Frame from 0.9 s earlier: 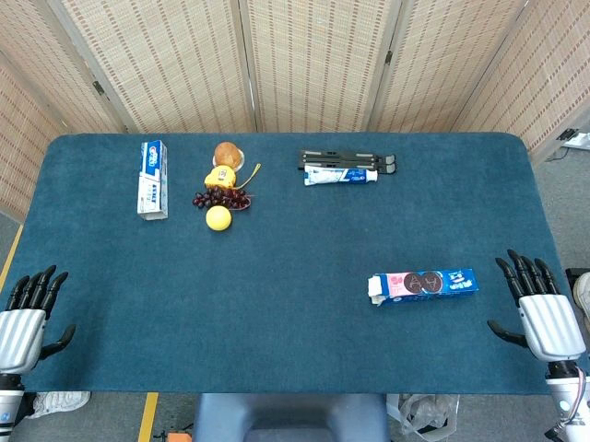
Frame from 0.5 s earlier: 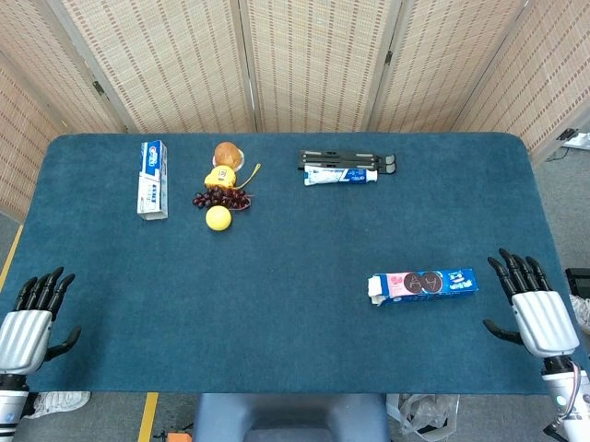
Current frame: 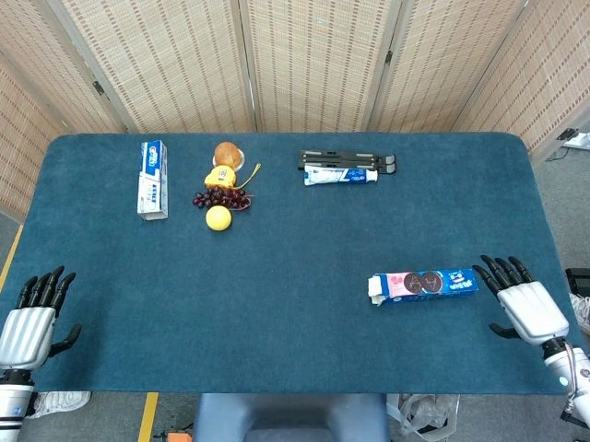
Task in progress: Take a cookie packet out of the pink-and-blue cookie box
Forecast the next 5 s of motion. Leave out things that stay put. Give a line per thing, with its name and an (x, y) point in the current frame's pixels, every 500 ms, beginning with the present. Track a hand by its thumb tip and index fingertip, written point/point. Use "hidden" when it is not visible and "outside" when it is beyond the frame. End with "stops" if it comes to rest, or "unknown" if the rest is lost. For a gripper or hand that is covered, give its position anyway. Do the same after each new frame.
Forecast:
pink-and-blue cookie box: (423, 285) (423, 285) (423, 285) (423, 285) (419, 277) (422, 261) (423, 236) (424, 223) (414, 227) (394, 253) (397, 279)
right robot hand: (490, 325)/(473, 266) (483, 306)/(468, 263) (472, 297)/(460, 260) (469, 294)/(458, 259) (466, 286)/(455, 251) (471, 262)/(453, 230) (469, 243)/(447, 211) (474, 235)/(451, 201) (470, 240)/(452, 204) (445, 264)/(434, 229) (454, 285)/(436, 237)

